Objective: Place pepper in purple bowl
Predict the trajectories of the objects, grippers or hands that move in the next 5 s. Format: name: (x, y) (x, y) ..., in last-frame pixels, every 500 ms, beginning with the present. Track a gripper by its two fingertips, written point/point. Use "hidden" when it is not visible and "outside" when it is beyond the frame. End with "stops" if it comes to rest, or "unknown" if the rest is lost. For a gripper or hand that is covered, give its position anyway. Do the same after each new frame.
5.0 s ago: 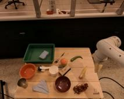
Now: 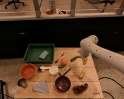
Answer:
robot's right gripper: (85, 65)/(79, 54) (84, 65)/(78, 54) (84, 64)/(78, 54) (84, 64)/(78, 54) (84, 64)/(78, 54) (84, 64)/(78, 55) (85, 64)/(78, 55) (85, 64)/(79, 55) (82, 64)/(76, 55) (81, 63)/(75, 56) (77, 61)/(75, 59)

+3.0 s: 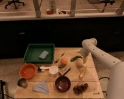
green pepper: (76, 58) (76, 58) (76, 58) (76, 58) (76, 58) (75, 59) (74, 61) (73, 62) (72, 63) (71, 65) (70, 66)
robot's right gripper: (85, 64)/(78, 55) (85, 64)/(79, 55) (82, 64)/(76, 55) (81, 63)/(75, 56) (77, 61)/(75, 59) (76, 58)/(75, 58) (76, 56)/(75, 56) (75, 57)/(75, 56) (75, 58)/(74, 57) (74, 59)/(73, 59) (73, 61)/(72, 61)

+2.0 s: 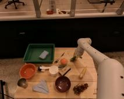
green pepper: (76, 58) (75, 59) (74, 61) (73, 62) (72, 63) (71, 65) (70, 66) (69, 67) (67, 69) (66, 70) (65, 71)
robot's right gripper: (77, 61)/(75, 59) (76, 58)/(75, 58) (76, 56)/(75, 56) (75, 57)/(75, 56) (75, 58)/(74, 57) (74, 59)/(73, 59) (73, 61)/(72, 61) (72, 63)/(71, 63) (68, 66)/(68, 65) (67, 69)/(67, 68) (66, 72)/(65, 71)

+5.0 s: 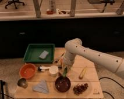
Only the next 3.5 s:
green pepper: (65, 71) (65, 73) (66, 75) (66, 76) (66, 78) (66, 79) (66, 81) (66, 82)
robot's right gripper: (66, 72)/(65, 71) (66, 74)/(65, 74) (66, 76)/(65, 76) (68, 78)/(65, 77) (69, 80)/(65, 79) (70, 81)/(65, 79) (69, 81)/(66, 81) (67, 82)/(66, 82)

